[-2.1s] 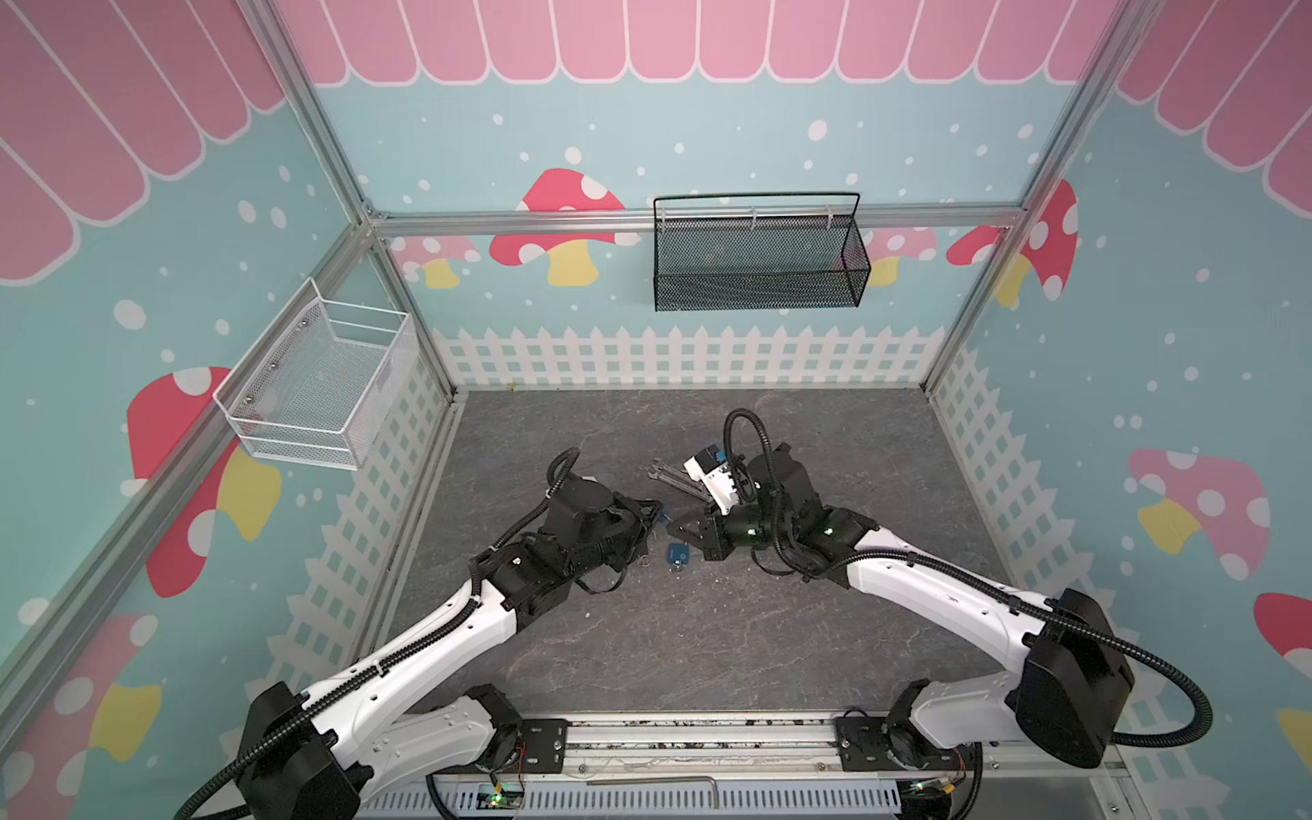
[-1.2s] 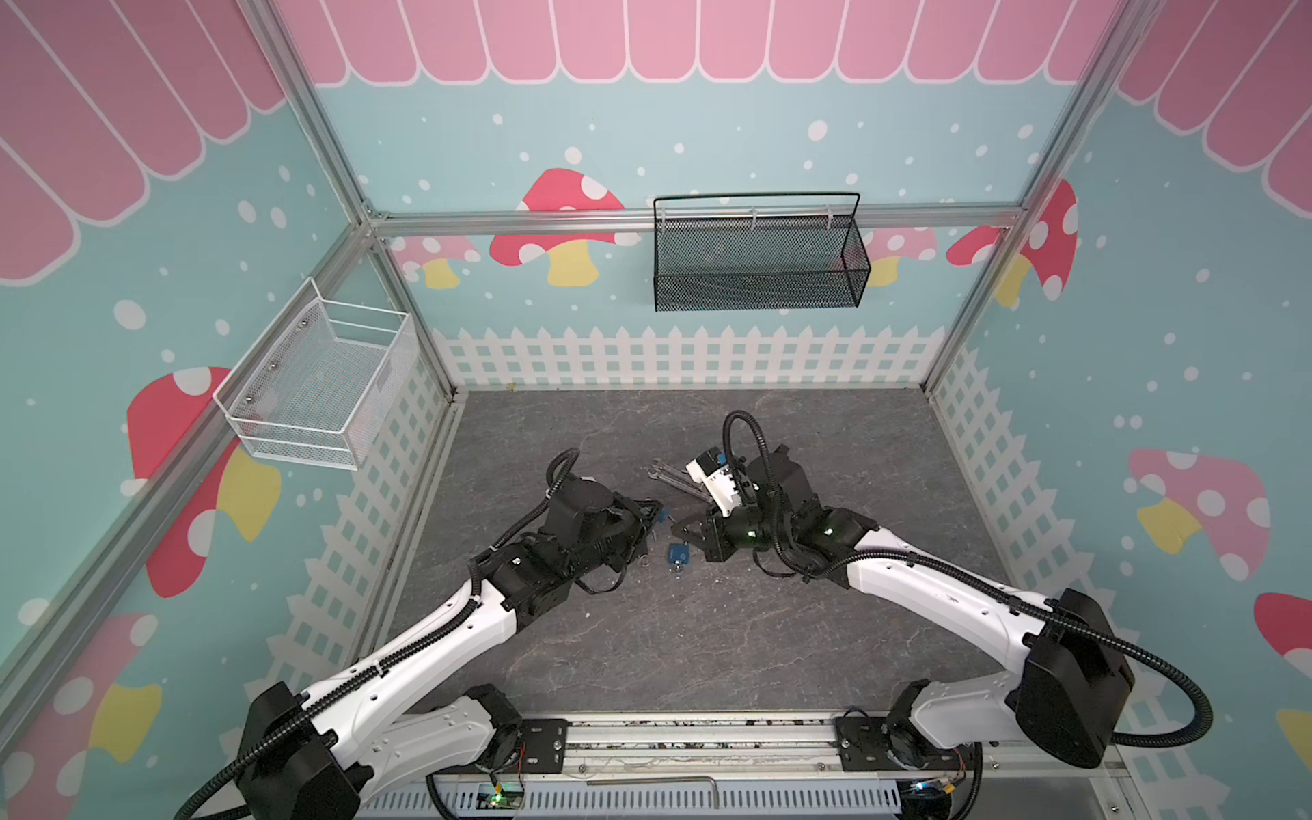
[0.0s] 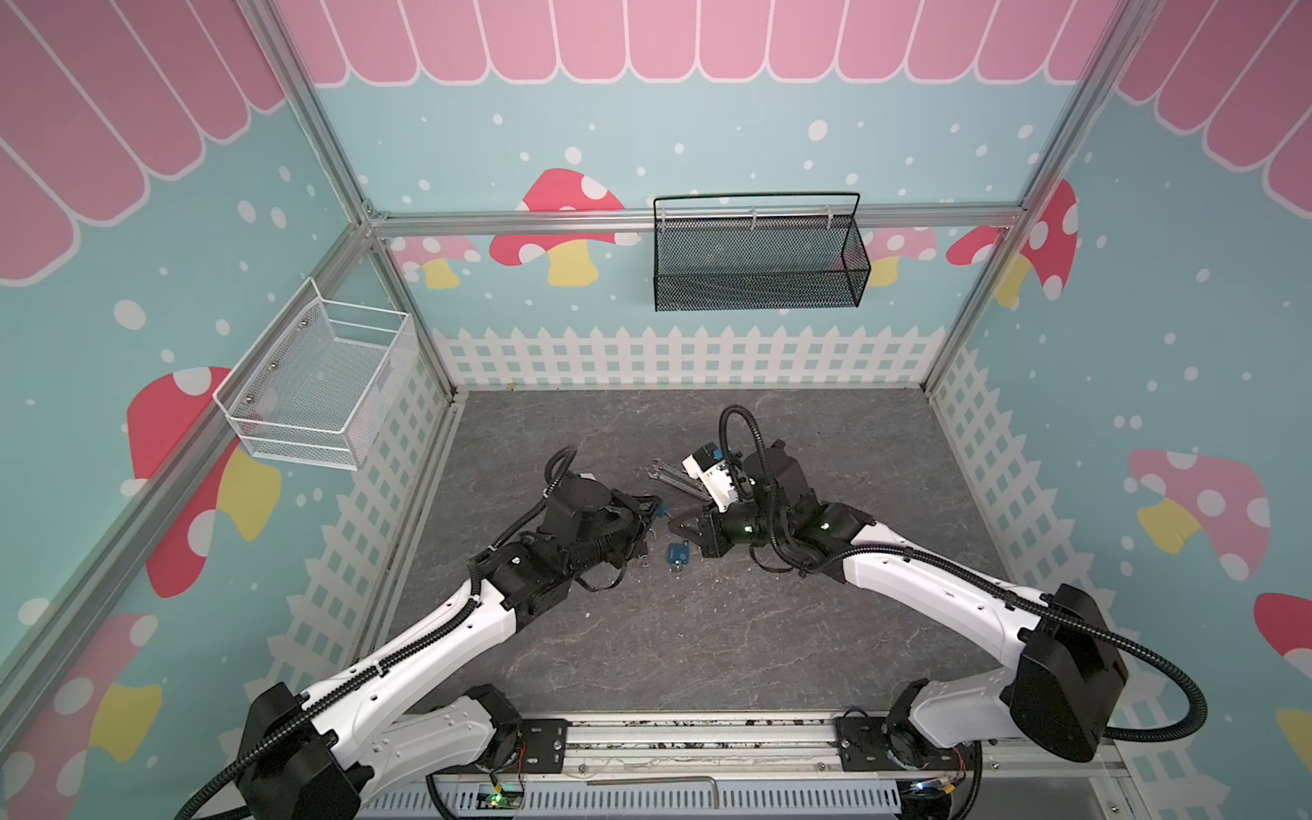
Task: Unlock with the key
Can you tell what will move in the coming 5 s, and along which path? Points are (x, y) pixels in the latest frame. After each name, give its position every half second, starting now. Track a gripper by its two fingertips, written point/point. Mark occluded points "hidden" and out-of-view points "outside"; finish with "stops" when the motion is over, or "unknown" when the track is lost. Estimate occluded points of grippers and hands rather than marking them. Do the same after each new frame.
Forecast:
small blue padlock: (660, 506) (660, 506) (662, 503) (665, 498) (668, 495) (672, 506) (631, 556) (583, 601) (584, 602) hidden hidden
small silver key: (666, 521) (666, 521) (667, 515) (668, 510) (671, 505) (678, 504) (692, 516) (700, 540) (692, 565) (689, 574) (687, 578)
robot's left gripper: (656, 511)/(659, 504) (657, 511)/(660, 504) (658, 503)/(662, 496) (664, 503)/(667, 497) (666, 496)/(669, 490) (678, 503)/(682, 497) (671, 513)/(671, 513) (600, 545)/(612, 538) (570, 592)/(594, 582) (580, 599)/(600, 593) (587, 598)/(604, 593)
robot's right gripper: (671, 525)/(671, 524) (671, 524)/(672, 523) (671, 515)/(672, 515) (676, 515)/(677, 514) (675, 510)/(676, 510) (686, 504)/(687, 503) (697, 523)/(698, 522) (702, 552)/(702, 552) (697, 571)/(697, 571) (692, 580)/(692, 579) (692, 581)/(693, 581)

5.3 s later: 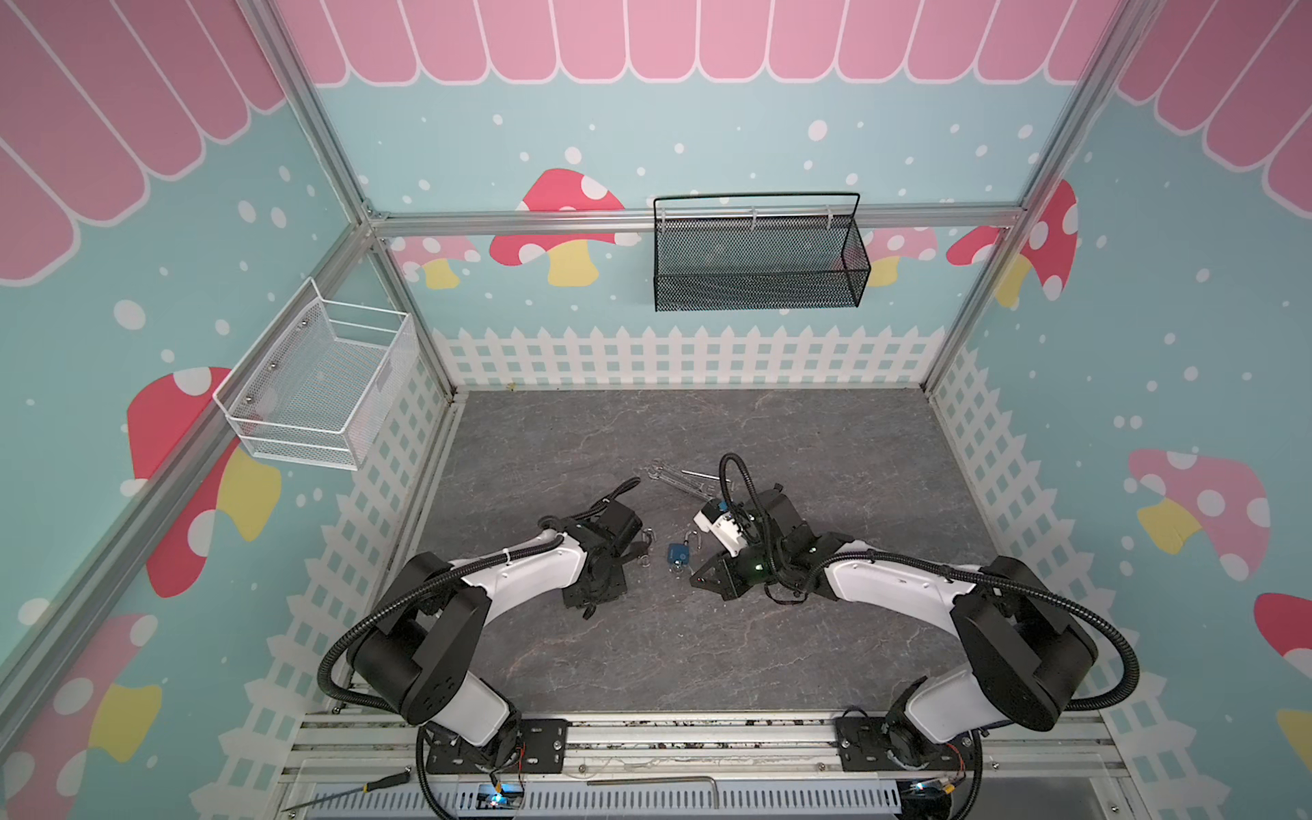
small silver key: (687, 578) (687, 578) (687, 578) (680, 578) (659, 583) (652, 578) (649, 574) (648, 571) (650, 568) (651, 565) hidden
robot's left gripper: (591, 597)/(605, 594) (591, 597)/(606, 595) (594, 598)/(605, 596) (604, 594)/(612, 591) (639, 555)/(646, 549) (639, 552)/(647, 546) (642, 549)/(649, 543) (642, 548)/(650, 543) (643, 547)/(650, 541) (646, 546)/(653, 541) (656, 542)/(664, 538)
robot's right gripper: (692, 581)/(693, 581) (692, 581)/(693, 581) (692, 581)/(693, 581) (689, 578)/(689, 578) (663, 585)/(664, 585) (655, 580)/(655, 580) (650, 571)/(650, 571) (651, 571)/(651, 571) (652, 567)/(652, 567) (652, 564)/(653, 563) (660, 554)/(660, 554)

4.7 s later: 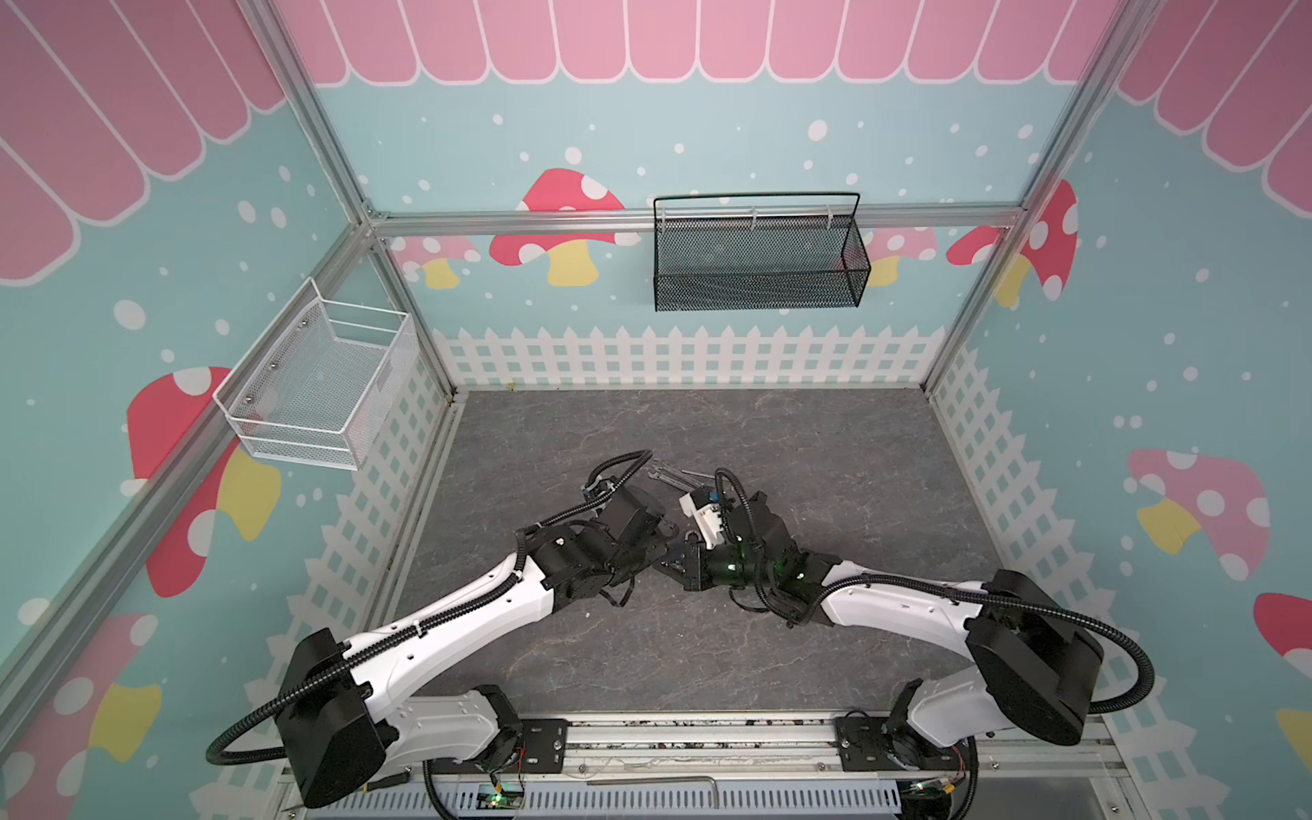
small silver key: (652, 564) hidden hidden (654, 541) hidden hidden hidden (655, 515) (656, 513) (656, 512) (668, 500)
robot's left gripper: (649, 544)/(657, 539) (657, 540)/(665, 536) (642, 519)/(649, 514) (639, 516)/(646, 510) (646, 515)/(653, 509) (647, 515)/(653, 509) (645, 511)/(649, 506) (648, 504)/(652, 498) (649, 499)/(653, 493) (638, 498)/(644, 493) (650, 521)/(658, 523)
robot's right gripper: (655, 560)/(656, 560) (661, 553)/(662, 553) (662, 556)/(671, 552) (656, 538)/(665, 535) (652, 529)/(659, 527) (656, 525)/(657, 525) (654, 520)/(654, 520) (657, 514)/(657, 514) (658, 509)/(658, 510) (660, 520)/(665, 519) (673, 499)/(694, 490)

